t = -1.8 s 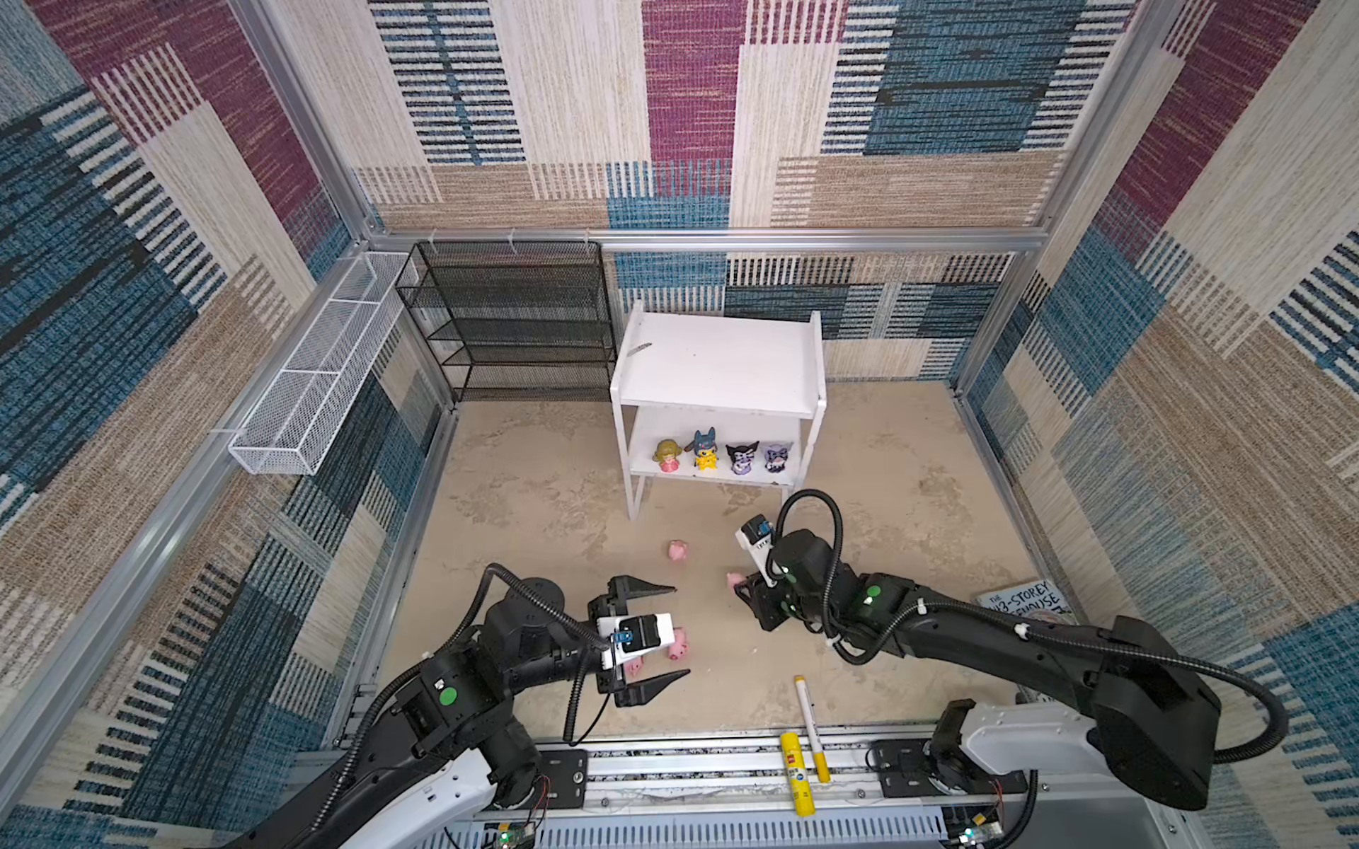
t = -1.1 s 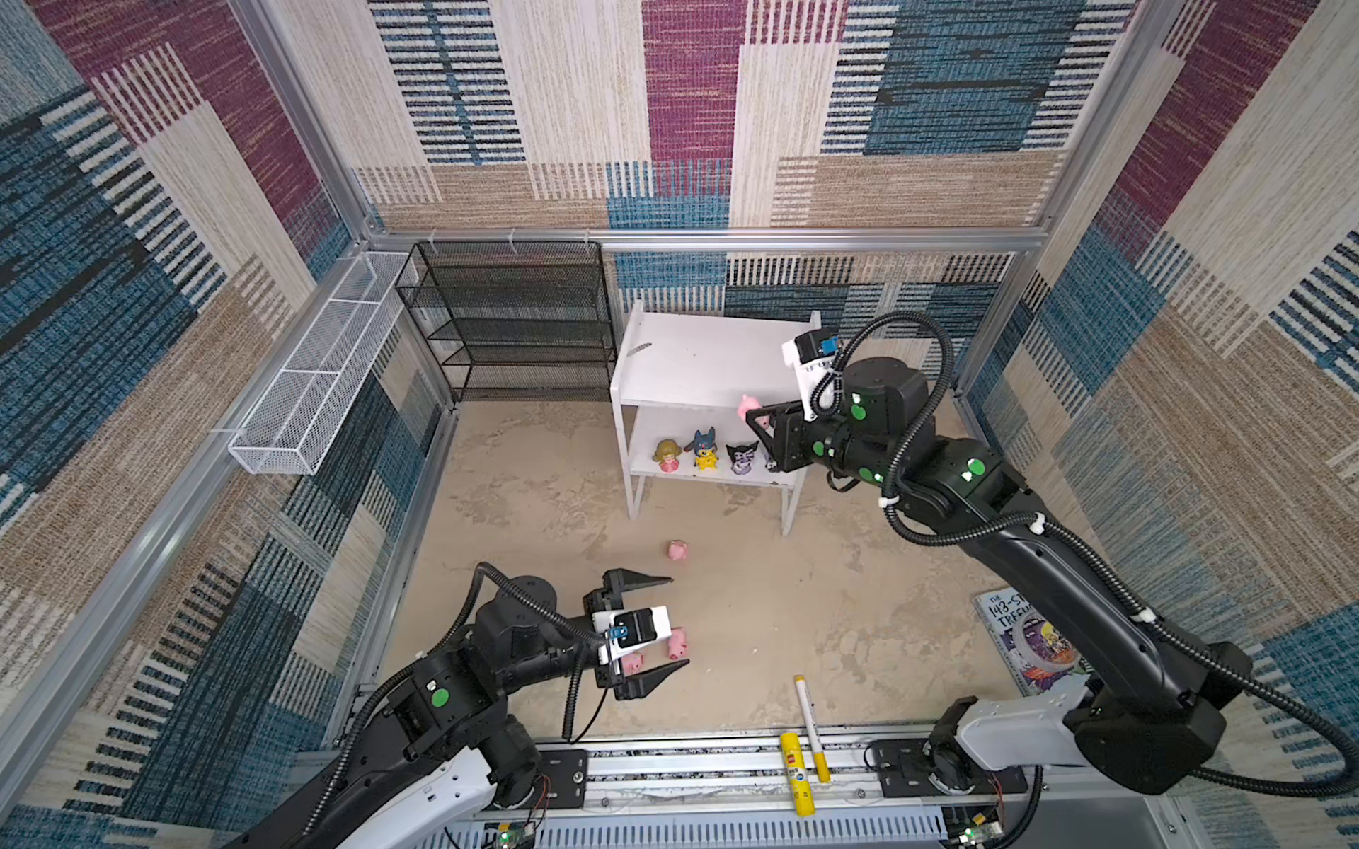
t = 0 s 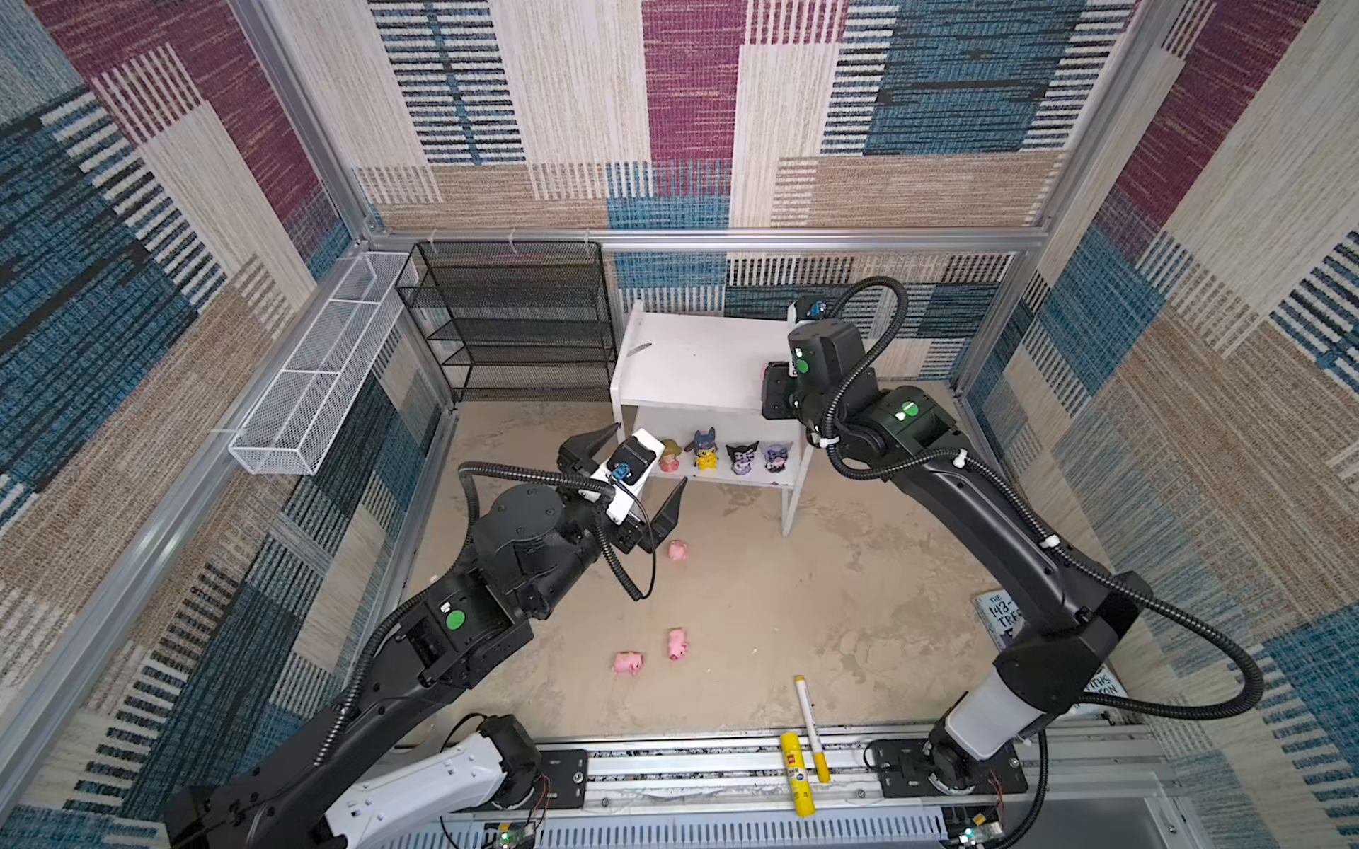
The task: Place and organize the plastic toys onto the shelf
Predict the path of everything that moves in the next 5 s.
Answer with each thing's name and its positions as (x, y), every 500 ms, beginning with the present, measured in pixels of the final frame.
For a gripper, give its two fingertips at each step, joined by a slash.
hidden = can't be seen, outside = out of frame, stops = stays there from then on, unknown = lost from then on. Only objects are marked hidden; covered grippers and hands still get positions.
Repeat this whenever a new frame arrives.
robot's left gripper: (620, 428)/(682, 479) (619, 434)/(681, 484) (620, 434)/(681, 485) (622, 434)/(683, 485) (618, 436)/(680, 486) (619, 436)/(680, 486) (621, 435)/(682, 486) (611, 454)/(672, 500) (613, 555)/(668, 584) (615, 643)/(663, 656) (660, 660)/(687, 671)
robot's right gripper: (766, 373)/(792, 373) (761, 378)/(790, 377) (751, 379)/(782, 378) (742, 361)/(791, 360) (732, 360)/(784, 358) (735, 367)/(781, 364) (736, 383)/(779, 380) (748, 399)/(811, 390) (773, 528)/(829, 497) (750, 611)/(792, 580) (751, 622)/(789, 596)

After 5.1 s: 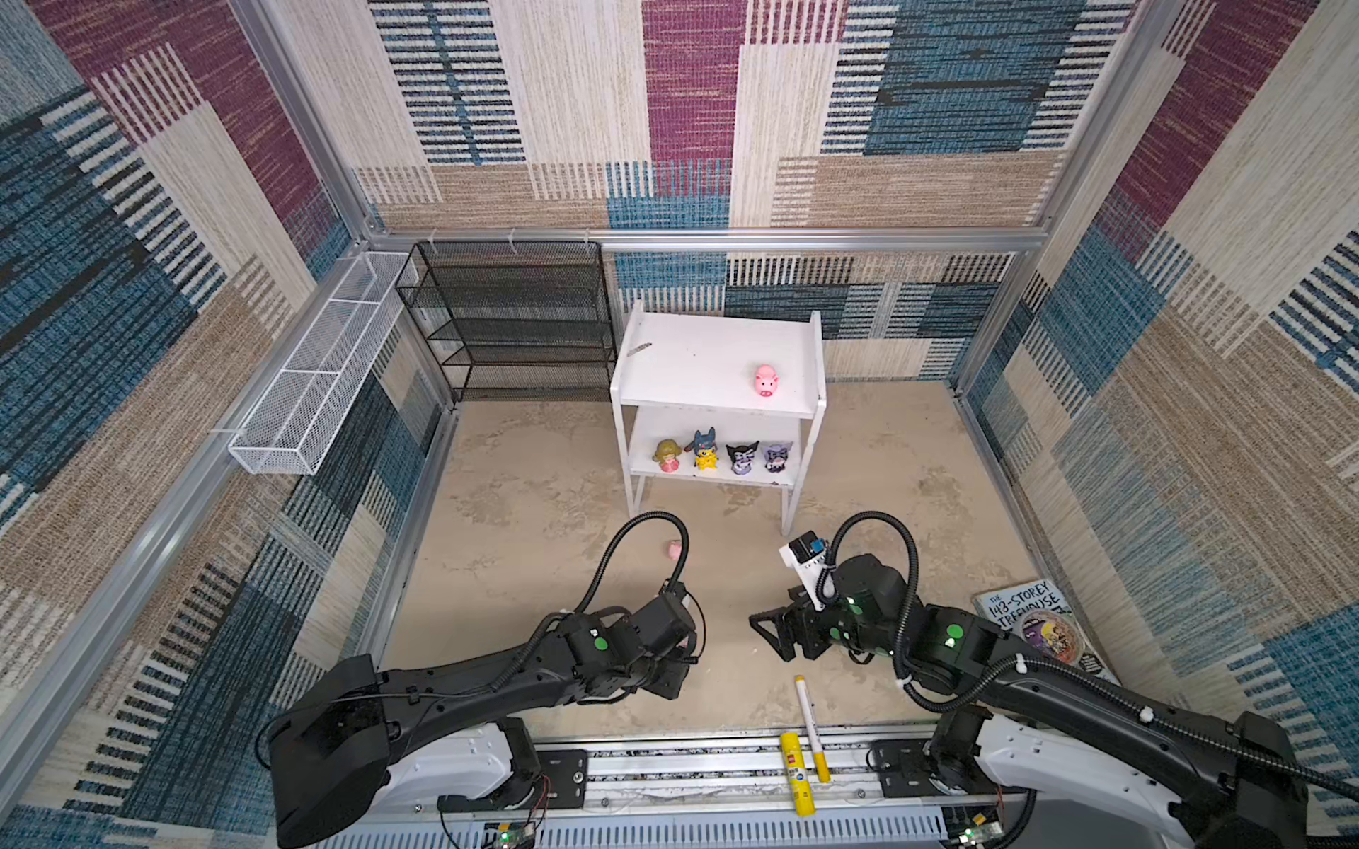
robot's left gripper: (660, 660)/(687, 670) (653, 632)/(687, 644) (641, 628)/(670, 637) (641, 628)/(670, 637) (647, 631)/(677, 641) (640, 638)/(670, 648) (624, 634)/(656, 643) (636, 644)/(668, 655) (648, 644)/(678, 653) (652, 640)/(675, 648) (658, 633)/(678, 640)
robot's right gripper: (751, 621)/(788, 596) (753, 624)/(789, 599) (752, 626)/(788, 601) (750, 629)/(785, 604) (746, 629)/(781, 603) (742, 634)/(774, 608) (718, 654)/(750, 628) (717, 644)/(754, 620) (726, 645)/(763, 621) stops

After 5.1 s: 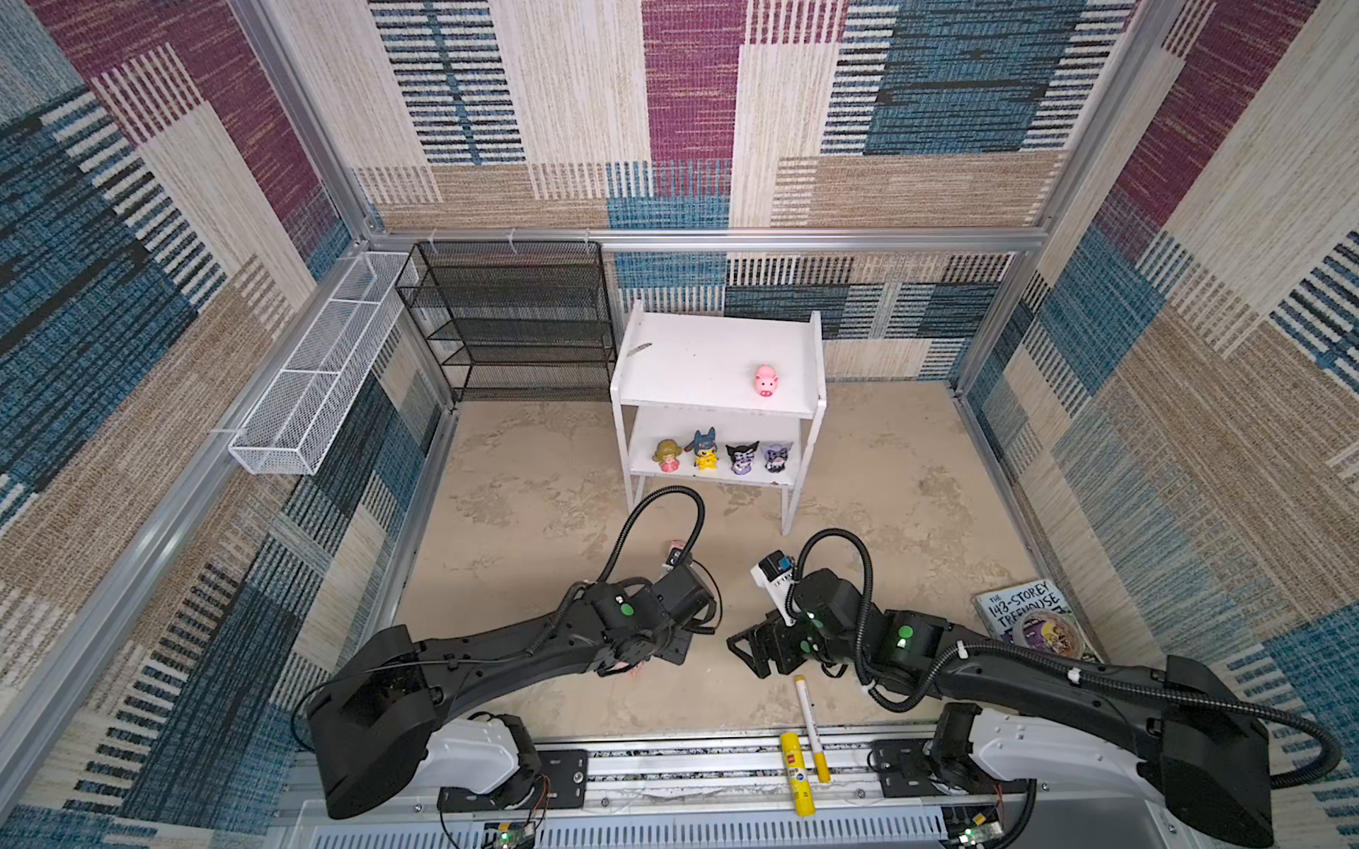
pink toy pig: hidden hidden (691, 587) (649, 574) (660, 564) (667, 560) hidden hidden hidden hidden (694, 633)
robot's left gripper: (660, 624)/(679, 632) (684, 544)/(705, 556) (696, 451)/(719, 464) (642, 540)/(673, 560) (618, 592)/(664, 607) (637, 574)/(673, 580) (637, 563)/(668, 571) (650, 573)/(665, 578) (677, 601)/(689, 608) (700, 633)/(709, 648) (697, 627)/(707, 643)
robot's right gripper: (729, 645)/(766, 621) (739, 641)/(778, 616) (757, 591)/(804, 563) (754, 613)/(799, 585) (732, 624)/(769, 598) (733, 624)/(763, 603) (734, 621)/(764, 601) (736, 618)/(766, 598) (735, 600)/(763, 585) (726, 618)/(740, 611) (703, 640)/(716, 633)

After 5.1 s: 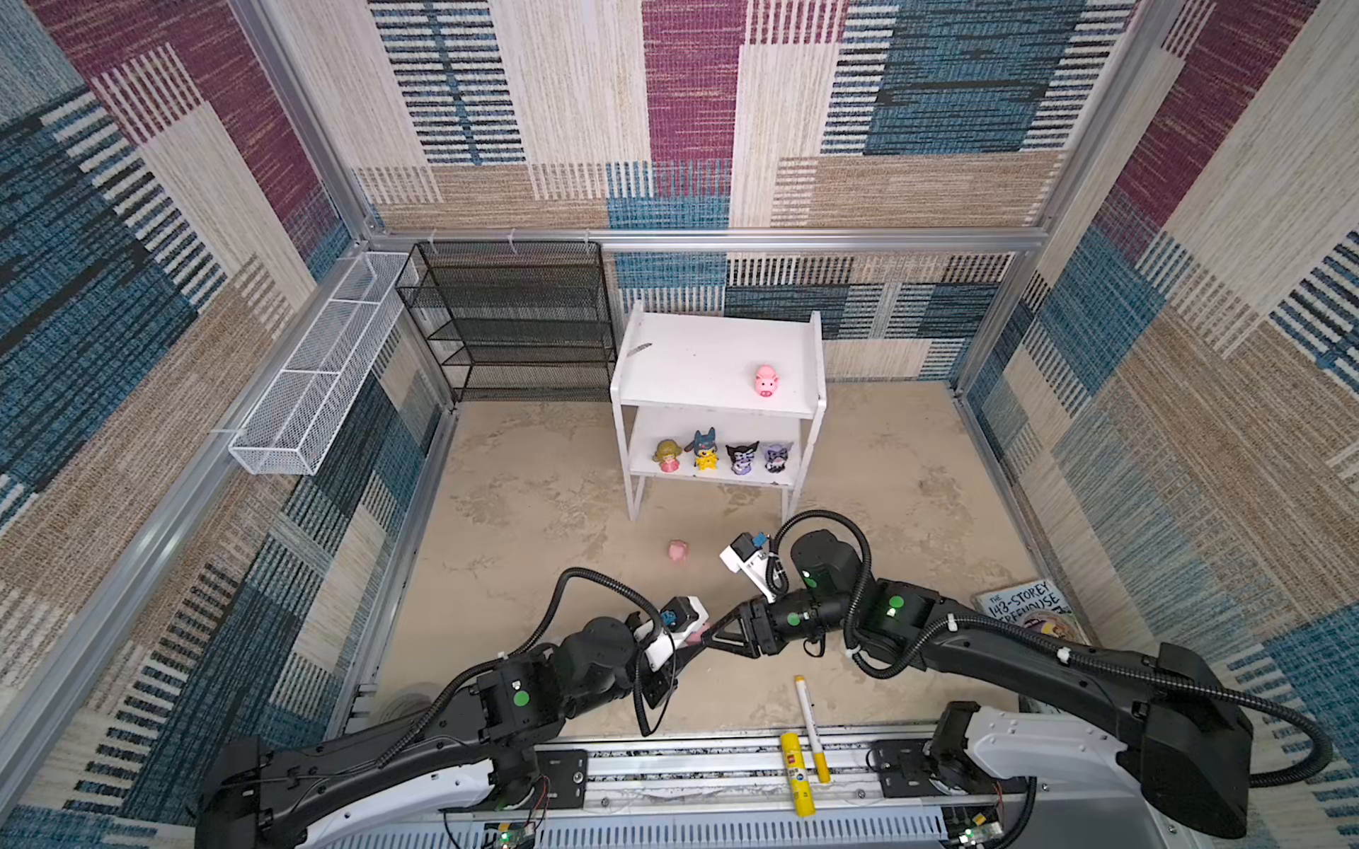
pink toy pig: (694, 633) (696, 634) (699, 635) (699, 580) (700, 526) (701, 471) (692, 393) (722, 386) (735, 393) stops
robot's left gripper: (697, 627)/(707, 643) (698, 631)/(707, 647) (695, 628)/(704, 645) (691, 626)/(702, 644) (668, 604)/(695, 643) (603, 571)/(643, 601) (606, 577)/(645, 609) stops
robot's right gripper: (703, 640)/(715, 633) (696, 630)/(706, 625) (695, 630)/(706, 625) (694, 628)/(700, 625) (695, 591)/(701, 587) (704, 464)/(714, 458) (693, 388)/(705, 384) (724, 382)/(737, 382) (737, 390)/(750, 392) (736, 389)/(761, 394) (738, 383)/(777, 392)

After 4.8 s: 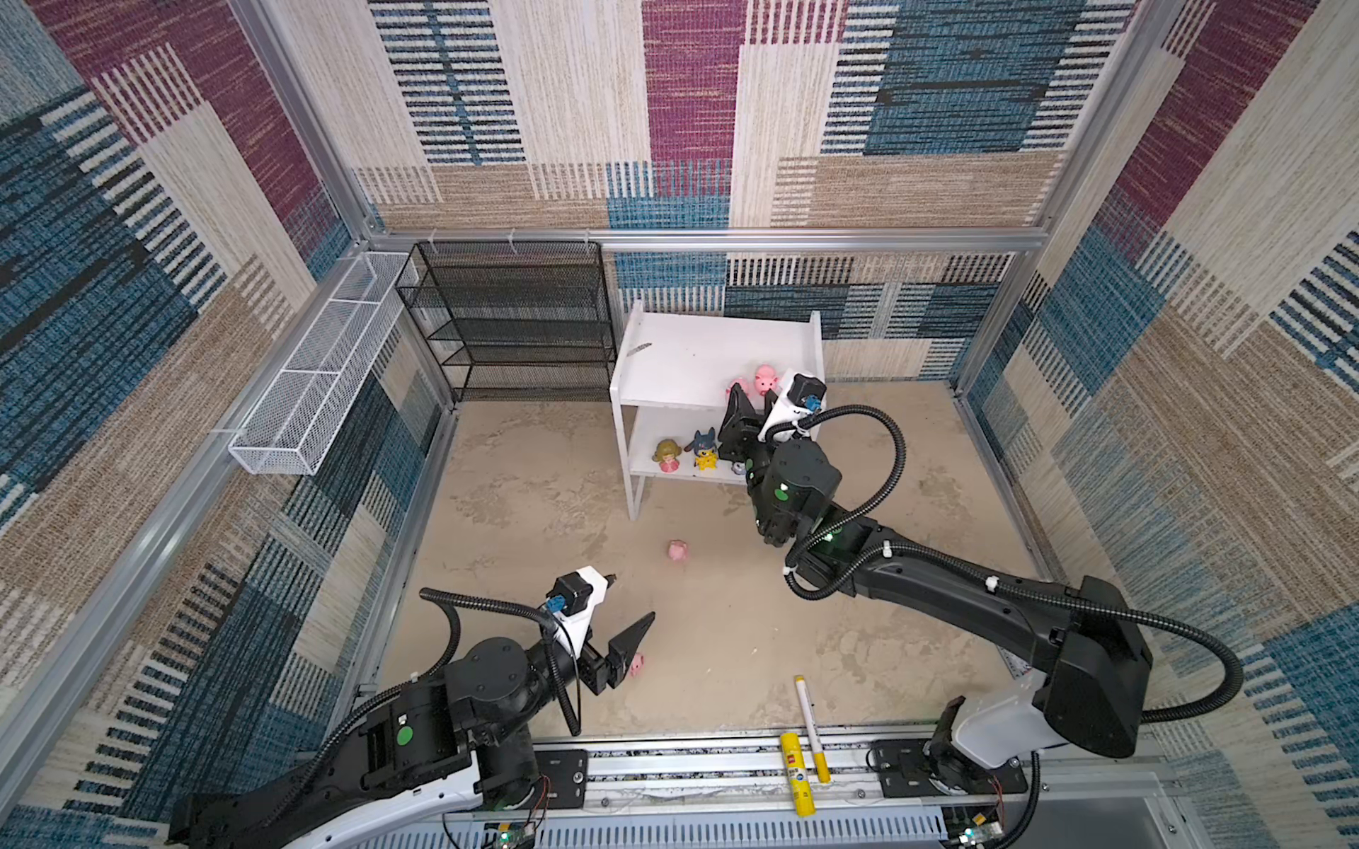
pink toy pig: (629, 662) (629, 662) (629, 662) hidden (629, 662) (629, 662) (626, 660) (671, 618) (720, 635) (735, 660) (733, 660)
robot's left gripper: (615, 579)/(654, 614) (618, 580)/(656, 614) (593, 589)/(647, 618) (587, 642)/(639, 654) (558, 664)/(611, 649) (543, 652)/(596, 637) (545, 645)/(598, 634) (604, 610)/(652, 621) (692, 622)/(719, 668) (725, 636)/(737, 684) (731, 651)/(735, 674)
robot's right gripper: (735, 386)/(767, 393) (757, 379)/(802, 389) (793, 433)/(843, 431) (729, 583)/(769, 554) (684, 681)/(696, 649) (637, 682)/(642, 648) (633, 671)/(635, 653) (679, 630)/(682, 621) (731, 645)/(732, 644) (749, 668)/(747, 669) (748, 662)/(745, 662)

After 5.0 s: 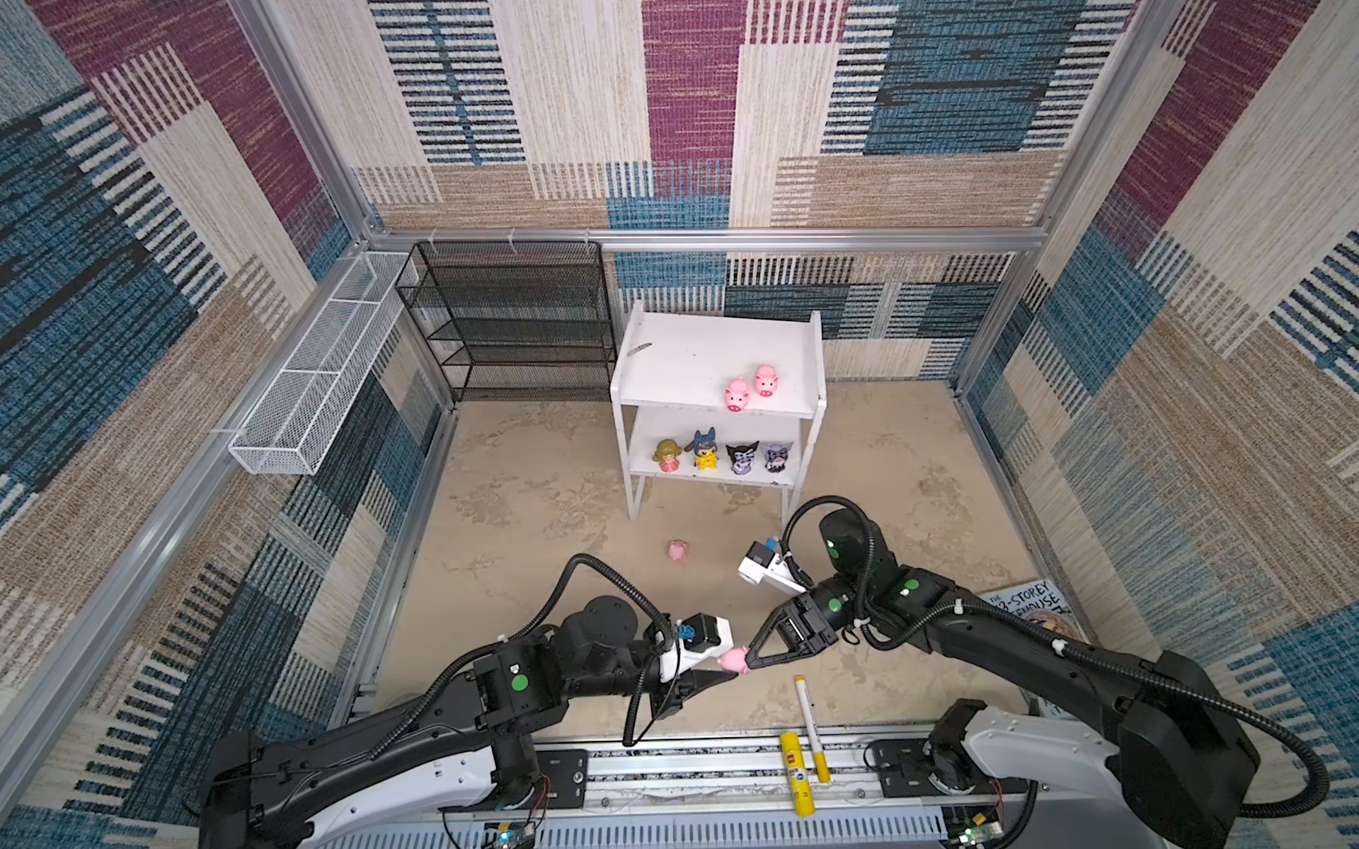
pink toy pig: (733, 660) (722, 663) (724, 647) (722, 639) (722, 641) (712, 658) (705, 660) hidden hidden hidden hidden
robot's left gripper: (731, 651)/(735, 674) (712, 661)/(717, 678) (714, 642)/(722, 658) (712, 618)/(729, 650) (677, 597)/(712, 631) (643, 627)/(682, 651) (662, 666)/(696, 693) (682, 656)/(712, 680) (698, 657)/(713, 670) (703, 641)/(713, 649) (683, 492)/(699, 501)
robot's right gripper: (748, 662)/(745, 662) (756, 620)/(769, 610) (772, 618)/(794, 612) (759, 609)/(765, 606) (733, 631)/(736, 629) (723, 669)/(725, 666) (727, 667)/(729, 665) (750, 618)/(755, 615) (767, 598)/(773, 595) stops

